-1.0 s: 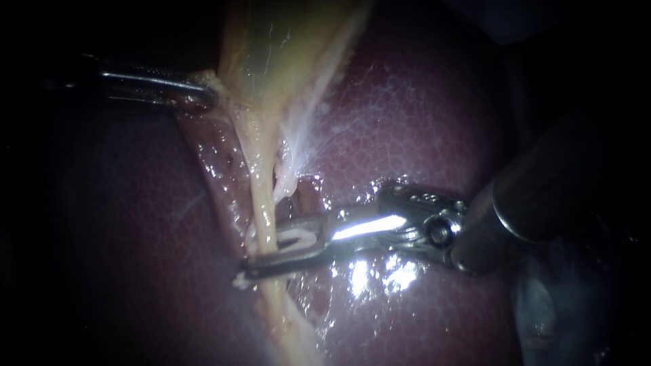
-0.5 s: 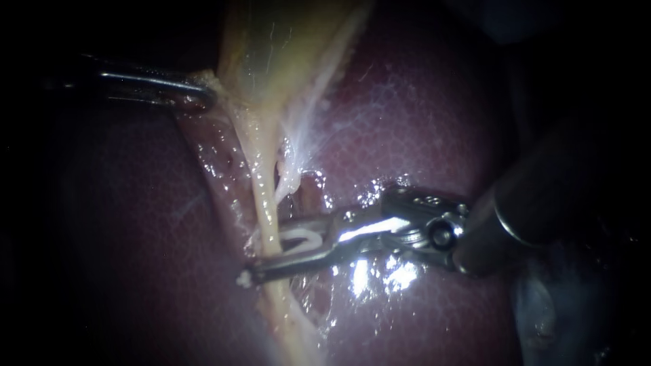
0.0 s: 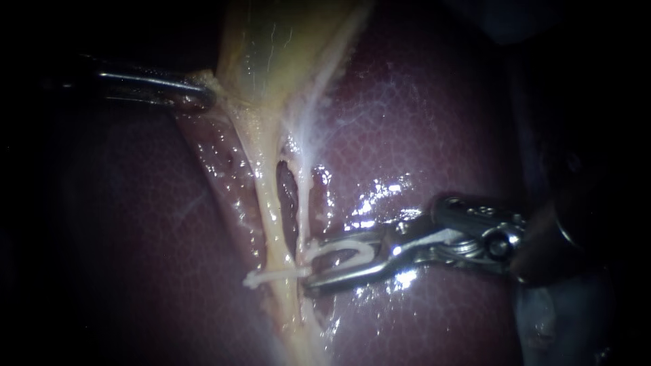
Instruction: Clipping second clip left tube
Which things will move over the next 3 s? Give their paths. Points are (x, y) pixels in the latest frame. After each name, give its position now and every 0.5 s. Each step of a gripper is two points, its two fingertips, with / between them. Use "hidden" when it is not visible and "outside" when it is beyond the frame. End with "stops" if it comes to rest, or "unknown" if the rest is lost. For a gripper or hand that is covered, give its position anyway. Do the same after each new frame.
white surgical clip: (340, 258) (357, 246) (335, 248) (312, 251) (295, 252) (284, 251) (273, 250)
right gripper: (306, 247)/(303, 289) (322, 234)/(316, 278) (303, 235)/(296, 279) (283, 237)/(275, 281) (265, 240)/(257, 280) (248, 246)/(244, 276) (231, 252)/(231, 272)

